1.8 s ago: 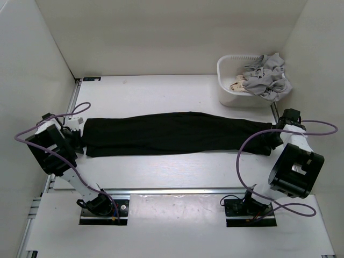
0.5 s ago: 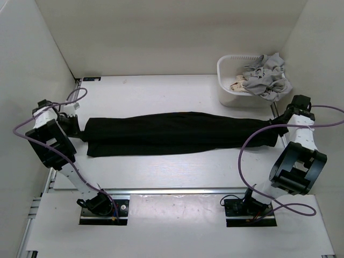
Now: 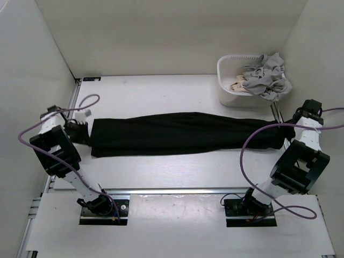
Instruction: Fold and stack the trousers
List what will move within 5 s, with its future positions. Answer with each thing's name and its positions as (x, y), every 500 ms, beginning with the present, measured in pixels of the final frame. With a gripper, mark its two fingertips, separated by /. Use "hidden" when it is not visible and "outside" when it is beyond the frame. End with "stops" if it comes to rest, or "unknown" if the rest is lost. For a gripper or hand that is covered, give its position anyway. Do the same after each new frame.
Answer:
black trousers: (181, 134) (182, 137) (181, 136) (181, 136) (182, 139) (166, 139) (159, 141) stops
robot's left gripper: (91, 144)/(91, 144) (88, 156)/(95, 157) (82, 150)/(90, 151) (82, 152)/(90, 153) (86, 151)/(94, 153) (99, 147)/(106, 149) (98, 143)/(106, 146) (82, 100)/(96, 106) (144, 108)/(151, 118) (156, 125)/(162, 129) (160, 125)/(160, 125)
robot's right gripper: (279, 134)/(279, 134) (273, 140)/(278, 148) (262, 143)/(273, 154) (267, 143)/(267, 143) (273, 131)/(273, 131) (197, 125)/(197, 125) (159, 147)/(174, 146) (164, 134)/(186, 132) (210, 141)/(228, 145) (203, 142)/(220, 144) (205, 148)/(223, 151)

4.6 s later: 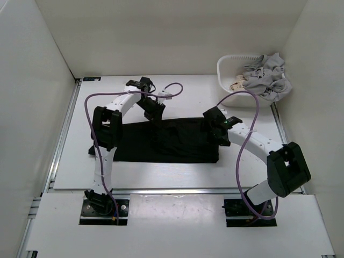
robot's left gripper: (160, 126)/(161, 127) (158, 129)/(158, 129) (151, 153)/(152, 153) (148, 139)/(154, 144) (157, 139)/(159, 140) (151, 134)/(158, 137) (125, 117)/(136, 120) (97, 129)/(111, 131) (66, 97)/(82, 92) (71, 74)/(79, 76) (88, 58)/(100, 75)
robot's right gripper: (203, 142)/(220, 144) (207, 151)/(224, 153) (207, 152)/(224, 155) (210, 149)/(228, 150) (208, 140)/(223, 145) (209, 139)/(210, 139) (217, 140)/(217, 140) (210, 136)/(222, 142) (225, 131)/(243, 133) (242, 119)/(261, 122) (246, 120)/(265, 121)

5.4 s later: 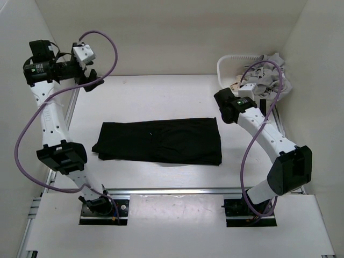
black trousers: (161, 141) (161, 141) (161, 141) (174, 141) (200, 138) (180, 138) (172, 138) stops
robot's left gripper: (95, 63)/(105, 79) (92, 130)/(98, 131) (90, 137)/(98, 137) (106, 136)/(113, 137) (136, 134)/(143, 138) (149, 131)/(150, 131) (151, 132)/(151, 132) (131, 121)/(133, 121) (137, 115)/(143, 119) (143, 146)/(149, 149) (146, 154)/(153, 156)
robot's right gripper: (248, 118)/(267, 120) (223, 133)/(241, 137) (211, 141)/(216, 143) (229, 140)/(229, 140) (241, 117)/(241, 117) (180, 121)/(180, 121) (158, 120)/(158, 120) (129, 134)/(142, 131) (169, 115)/(187, 115) (189, 130)/(203, 135) (190, 138)/(203, 144)

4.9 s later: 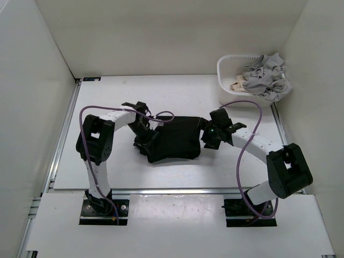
black trousers: (171, 138) (173, 137) (167, 136) (164, 134) (163, 134) (165, 137) (165, 139) (164, 139) (164, 139) (166, 135) (167, 134)
robot's left gripper: (146, 154)/(153, 156) (155, 152)/(155, 152) (145, 135)/(145, 135) (138, 141)/(142, 142) (127, 122)/(133, 125) (133, 145)/(134, 145) (126, 121)/(132, 122) (139, 131)/(145, 131) (150, 128)/(150, 128) (152, 111)/(152, 111) (143, 114)/(151, 116)
robot's right gripper: (190, 139)/(204, 146) (190, 143)/(204, 150) (192, 145)/(207, 151) (184, 140)/(198, 145) (179, 144)/(189, 148) (192, 136)/(194, 137) (192, 139)/(198, 141) (192, 140)/(198, 142) (192, 140)/(199, 142) (193, 142)/(199, 144) (194, 141)/(208, 142)

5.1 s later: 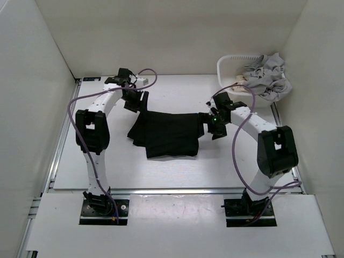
robot's left gripper: (138, 112)/(148, 114) (124, 122)/(138, 124) (124, 128)/(137, 130) (139, 139)/(151, 143) (147, 138)/(157, 139) (146, 128)/(158, 134) (146, 132)/(158, 138) (155, 135)/(155, 135) (155, 125)/(157, 127) (151, 131)/(158, 134) (150, 134)/(156, 137)
robot's right gripper: (197, 137)/(212, 138) (204, 130)/(221, 131) (202, 129)/(219, 130) (198, 132)/(214, 134) (197, 138)/(213, 141) (197, 139)/(213, 141) (198, 142)/(214, 145) (199, 144)/(215, 146) (200, 145)/(216, 147) (200, 147)/(216, 149) (201, 149)/(217, 151)

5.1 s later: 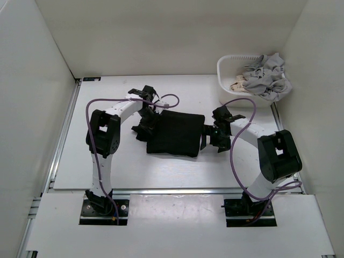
black trousers: (171, 133) (170, 128) (164, 126) (155, 127) (155, 128) (159, 132) (165, 137) (168, 139) (171, 140) stops
robot's left gripper: (153, 135)/(154, 136) (159, 120)/(159, 120) (146, 119)/(146, 119) (131, 125)/(141, 129) (116, 123)/(128, 125) (128, 138)/(128, 138) (136, 150)/(137, 150) (136, 148)/(139, 148) (125, 138)/(137, 140) (115, 115)/(129, 118) (108, 121)/(123, 124)
robot's right gripper: (201, 149)/(218, 151) (202, 149)/(218, 151) (201, 145)/(217, 147) (198, 143)/(214, 145) (175, 134)/(187, 140) (177, 141)/(178, 142) (190, 135)/(205, 139) (155, 110)/(170, 110) (173, 109)/(190, 109) (221, 104)/(240, 108) (239, 109)/(259, 114)

